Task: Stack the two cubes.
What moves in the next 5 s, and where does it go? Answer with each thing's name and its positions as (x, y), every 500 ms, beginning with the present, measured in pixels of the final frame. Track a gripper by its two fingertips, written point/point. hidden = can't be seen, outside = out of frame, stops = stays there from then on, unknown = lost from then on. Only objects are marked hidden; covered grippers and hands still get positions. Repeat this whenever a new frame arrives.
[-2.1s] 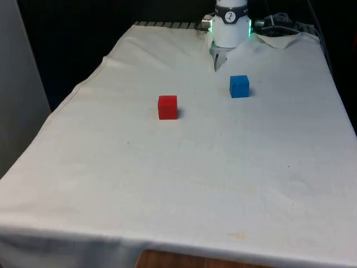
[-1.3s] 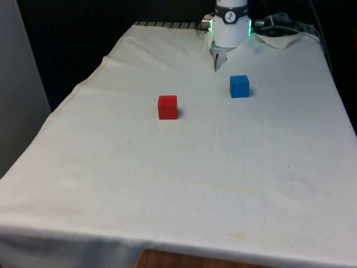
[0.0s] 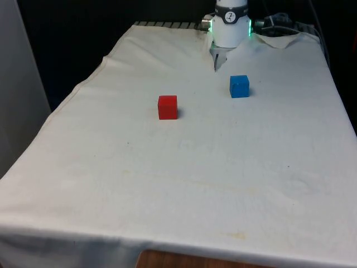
black robot gripper: outside (213, 13)/(250, 12) (213, 26)/(250, 25) (215, 38)/(251, 37) (217, 49)/(252, 48) (220, 59)/(254, 58) (222, 67)/(255, 66) (223, 76)/(255, 74) (225, 84)/(252, 83) (229, 91)/(249, 90) (229, 91)/(249, 90)

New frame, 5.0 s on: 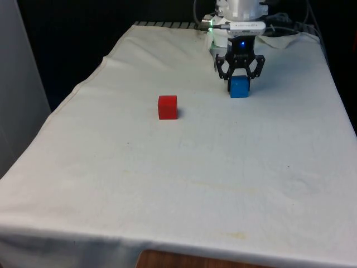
blue cube: (239, 87) (239, 79) (239, 70) (234, 63) (227, 57) (219, 51) (210, 44) (199, 44) (186, 45) (178, 50) (174, 57)
black robot gripper: (229, 91)/(249, 90) (228, 84)/(249, 83) (228, 74)/(249, 74) (223, 67)/(245, 67) (215, 62)/(238, 61) (207, 56)/(230, 55) (198, 50)/(222, 49) (187, 50)/(211, 49) (175, 51)/(199, 50) (167, 56)/(190, 55) (163, 62)/(186, 62)

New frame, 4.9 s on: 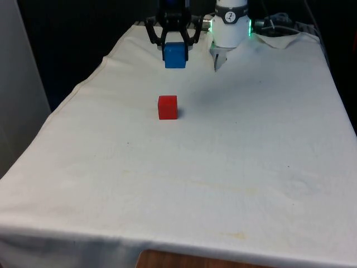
blue cube: (175, 55) (171, 63) (168, 70) (168, 76) (167, 82) (165, 88) (164, 91) stops
black robot gripper: (163, 60)/(187, 60) (160, 68)/(182, 69) (157, 74)/(180, 75) (158, 81)/(180, 82) (156, 87)/(178, 88) (154, 92)/(177, 93) (153, 95)/(175, 97) (151, 95)/(177, 96) (147, 91)/(181, 93) (146, 83)/(181, 84) (145, 71)/(181, 72)

